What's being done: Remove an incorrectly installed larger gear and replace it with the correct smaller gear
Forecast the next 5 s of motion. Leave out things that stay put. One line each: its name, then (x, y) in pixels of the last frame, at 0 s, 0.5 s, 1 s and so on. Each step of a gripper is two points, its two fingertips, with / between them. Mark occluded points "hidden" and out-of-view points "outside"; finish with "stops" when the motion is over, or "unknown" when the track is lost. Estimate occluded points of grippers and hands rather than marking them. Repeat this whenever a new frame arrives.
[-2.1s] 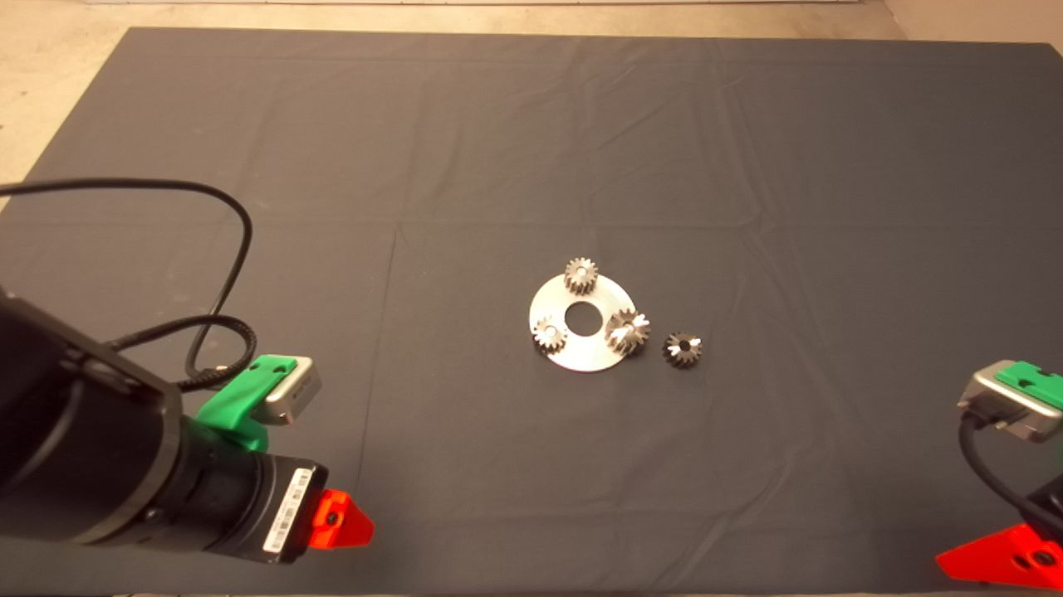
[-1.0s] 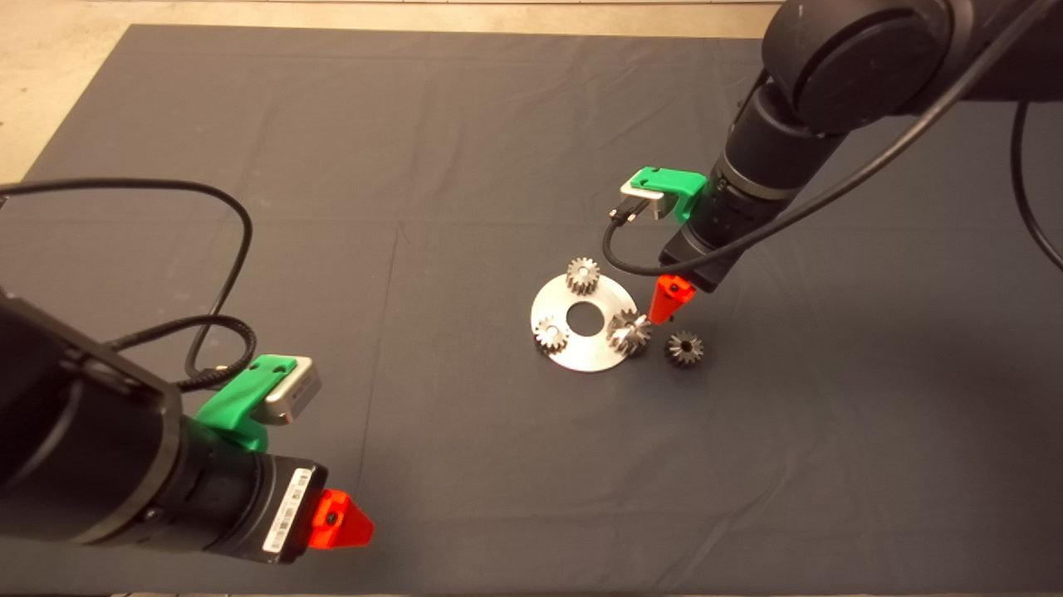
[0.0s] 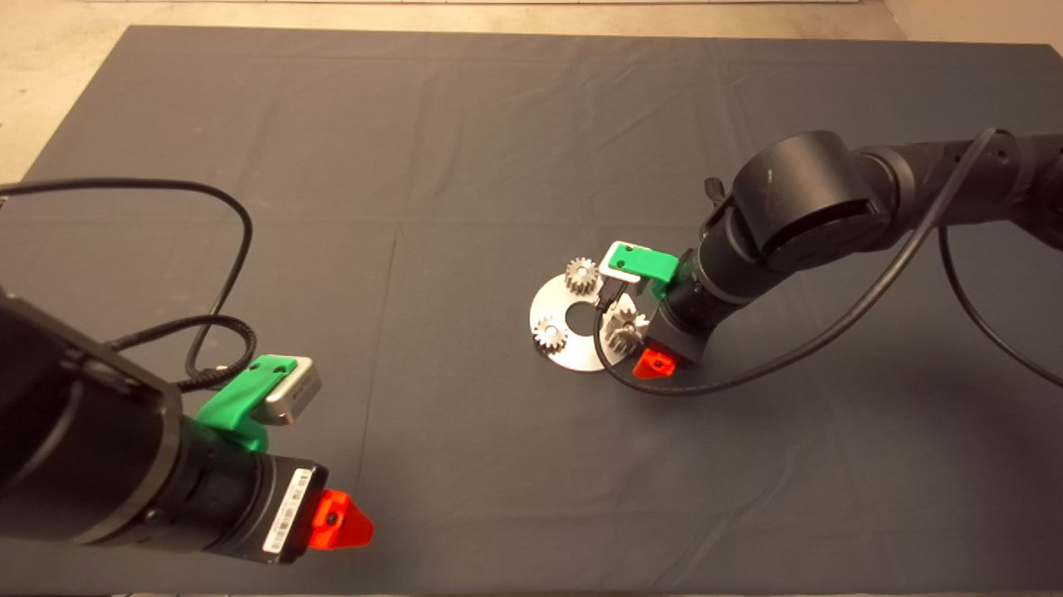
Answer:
large metal gear: (628, 330) (628, 330) hidden hidden hidden hidden hidden (628, 330) (628, 330) (629, 329) (650, 318)
robot's right gripper: (641, 370)/(673, 306) (628, 368)/(664, 311) (611, 358)/(649, 306) (603, 357)/(638, 310) (605, 365)/(637, 324) (608, 357)/(635, 322) (614, 352)/(637, 321) (625, 349)/(645, 323) (625, 349)/(644, 325) (624, 349)/(643, 326) (623, 332)/(641, 305)

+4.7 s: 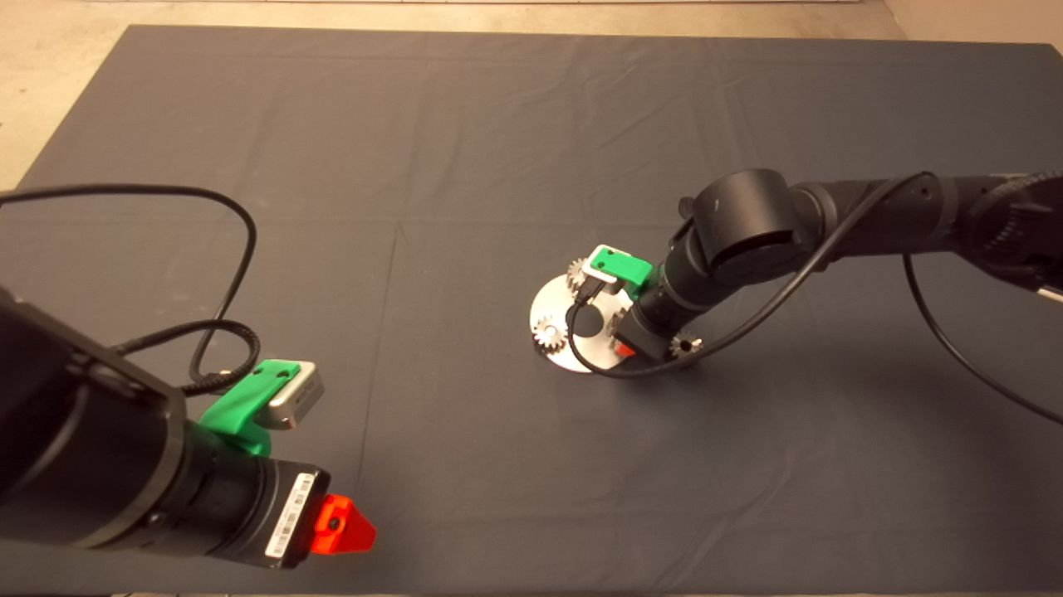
large metal gear: (630, 328) (668, 309) (700, 302) (714, 318) (726, 315) (728, 316) (729, 317) (729, 317) hidden hidden hidden
robot's right gripper: (624, 350)/(642, 325) (627, 335)/(645, 308) (701, 311)/(725, 291) (706, 335)/(730, 318) (719, 334)/(745, 316) (736, 329)/(767, 307) (745, 307)/(785, 277) (709, 337)/(751, 302) (691, 351)/(731, 315) (673, 373)/(712, 339) (672, 365)/(711, 333)

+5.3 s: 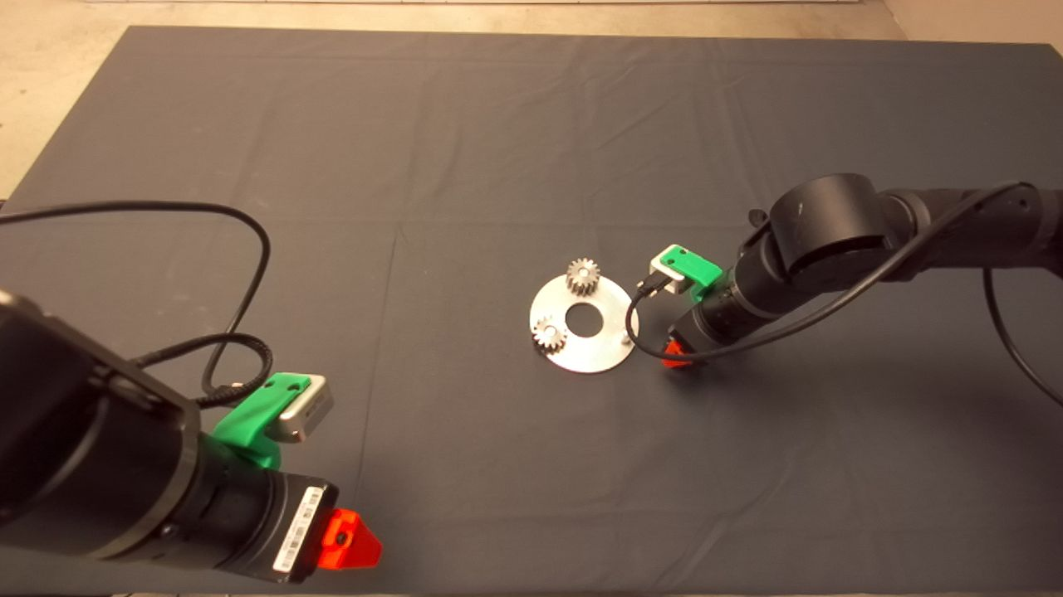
robot's right gripper: (671, 360)/(709, 329) (668, 362)/(705, 331) (669, 367)/(702, 340) (670, 362)/(698, 338) (671, 359)/(693, 340) (672, 358)/(692, 341) (672, 361)/(692, 343) (673, 336)/(693, 315) (655, 323)/(676, 303) (620, 322)/(641, 303) (617, 334)/(638, 315)

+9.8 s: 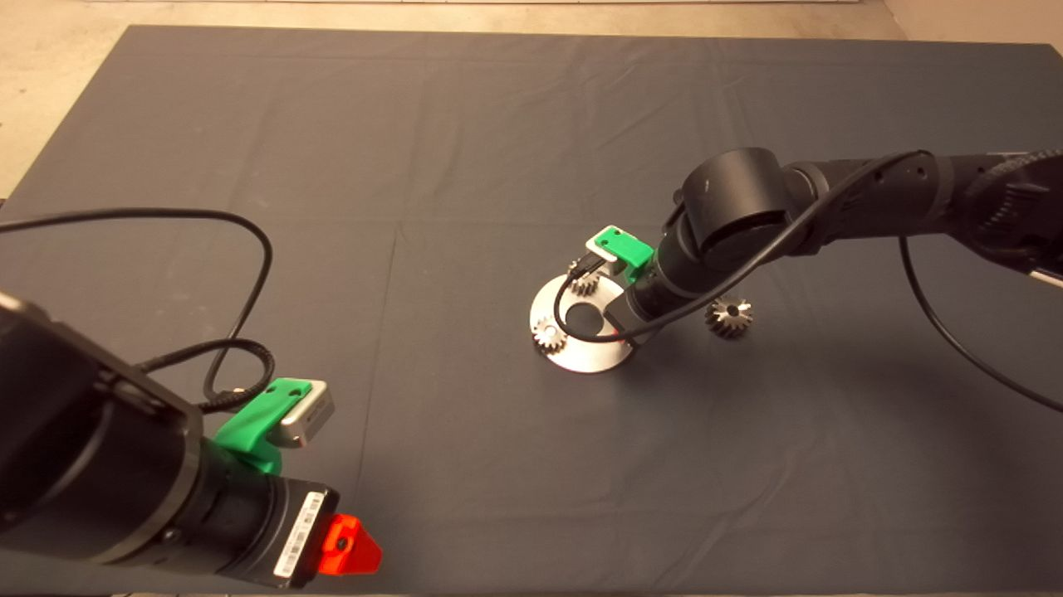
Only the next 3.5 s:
robot's right gripper: (621, 336)/(642, 319) (605, 341)/(626, 323) (621, 337)/(643, 320) (621, 336)/(643, 320) (619, 339)/(641, 323) (619, 340)/(641, 324) (617, 342)/(642, 323) (632, 314)/(663, 284)

